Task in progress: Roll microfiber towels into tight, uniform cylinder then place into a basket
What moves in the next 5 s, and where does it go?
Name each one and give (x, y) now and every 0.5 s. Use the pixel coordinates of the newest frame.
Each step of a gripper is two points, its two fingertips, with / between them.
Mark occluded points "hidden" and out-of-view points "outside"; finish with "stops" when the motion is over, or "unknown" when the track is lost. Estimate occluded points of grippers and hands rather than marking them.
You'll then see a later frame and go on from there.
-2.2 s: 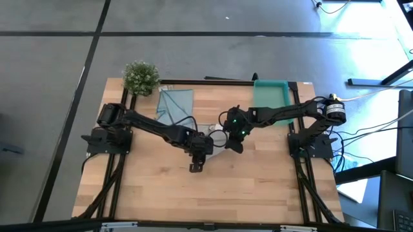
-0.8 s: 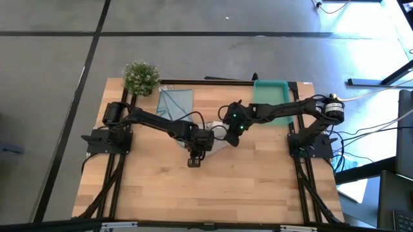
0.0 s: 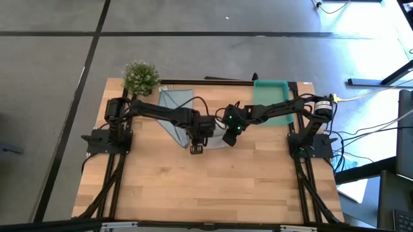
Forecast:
robot's left gripper: (201, 142)/(201, 142) (204, 135)/(204, 135) (203, 133)/(203, 133) (202, 132)/(202, 132) (202, 132)/(202, 132) (202, 130)/(202, 131) (202, 121)/(202, 123) (205, 134)/(205, 137) stops
robot's right gripper: (226, 137)/(226, 137) (226, 137)/(226, 137) (226, 140)/(227, 139) (227, 135)/(228, 133) (226, 138)/(227, 135) (226, 141)/(227, 138) (227, 141)/(228, 138) (227, 141)/(227, 138) (225, 138)/(226, 135) (229, 150)/(228, 147) (229, 149)/(228, 142)

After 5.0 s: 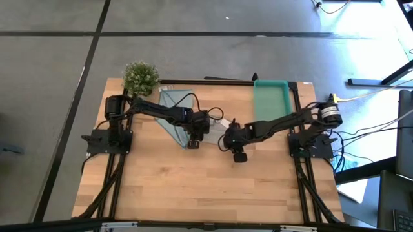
gray microfiber towel: (214, 133) (214, 133) (214, 133) (213, 131) (212, 130) (212, 139) (209, 142) (207, 143) stops
robot's left gripper: (202, 136)/(202, 138) (202, 136)/(202, 138) (200, 137)/(200, 140) (201, 140)/(200, 142) (202, 140)/(201, 143) (199, 153)/(198, 155) (198, 158)/(198, 158) (198, 161)/(198, 161) (199, 159)/(198, 159) (195, 151)/(195, 152) (197, 153)/(197, 155)
robot's right gripper: (229, 149)/(228, 142) (230, 144)/(230, 141) (227, 147)/(227, 146) (225, 132)/(226, 132) (226, 124)/(226, 124) (226, 138)/(226, 138) (223, 136)/(224, 136) (220, 134)/(220, 134) stops

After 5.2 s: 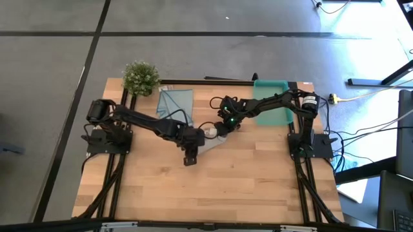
gray microfiber towel: (206, 142) (206, 142) (206, 141) (208, 138) (208, 136) (208, 135) (208, 135) stops
robot's left gripper: (197, 150)/(197, 153) (198, 149)/(199, 153) (196, 150)/(197, 154) (198, 141)/(198, 141) (198, 133)/(198, 133) (196, 134)/(196, 134) (196, 133)/(196, 133) (197, 133)/(197, 133) (193, 130)/(193, 130) stops
robot's right gripper: (219, 136)/(219, 135) (218, 135)/(219, 135) (218, 135)/(218, 135) (218, 135)/(219, 135) (218, 135)/(219, 135) (218, 131)/(219, 131) (219, 129)/(219, 127) (220, 135)/(221, 134) (222, 130)/(223, 130) (222, 130)/(222, 130) (224, 125)/(224, 125)

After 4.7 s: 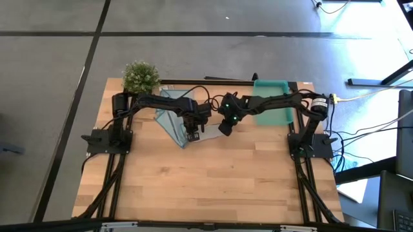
robot's right gripper: (220, 128)/(221, 128) (228, 121)/(228, 120) (229, 123)/(229, 122) (228, 127)/(228, 126) (225, 126)/(225, 124) (221, 137)/(220, 122) (216, 141)/(213, 126) (214, 140)/(212, 126) (215, 138)/(213, 124) stops

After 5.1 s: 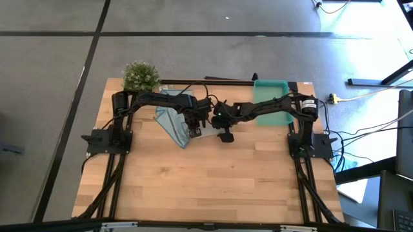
gray microfiber towel: (207, 129) (207, 129) (207, 129) (207, 129) (207, 129) (207, 129) (209, 127) (215, 115) (233, 98) (259, 91) (275, 95)
robot's left gripper: (195, 126)/(196, 127) (196, 126)/(196, 127) (196, 126)/(196, 127) (198, 125)/(199, 126) (198, 125)/(199, 127) (195, 119)/(196, 122) (193, 113)/(194, 116) (194, 115)/(195, 118) (208, 108)/(208, 111) (224, 103)/(225, 107) (233, 104)/(232, 107)
robot's right gripper: (217, 136)/(215, 122) (218, 135)/(216, 126) (217, 133)/(217, 131) (218, 133)/(217, 131) (217, 133)/(217, 131) (217, 133)/(217, 131) (219, 131)/(219, 129) (225, 118)/(225, 116) (243, 103)/(244, 101) (265, 95)/(266, 93) (286, 99)/(287, 98)

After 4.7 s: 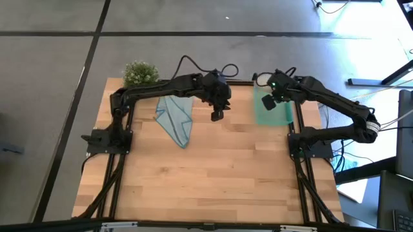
gray microfiber towel: (270, 90) (279, 98) (278, 103) (277, 105) stops
robot's left gripper: (229, 104)/(229, 108) (237, 103)/(236, 107) stops
robot's right gripper: (276, 94)/(277, 93) (282, 102)/(284, 102) (282, 106)/(283, 106) (280, 111)/(282, 111) (277, 111)/(284, 110) (275, 110)/(285, 108) (261, 100)/(270, 97) (258, 100)/(266, 99) (258, 99)/(266, 98) (260, 98)/(268, 97) (267, 100)/(277, 98)

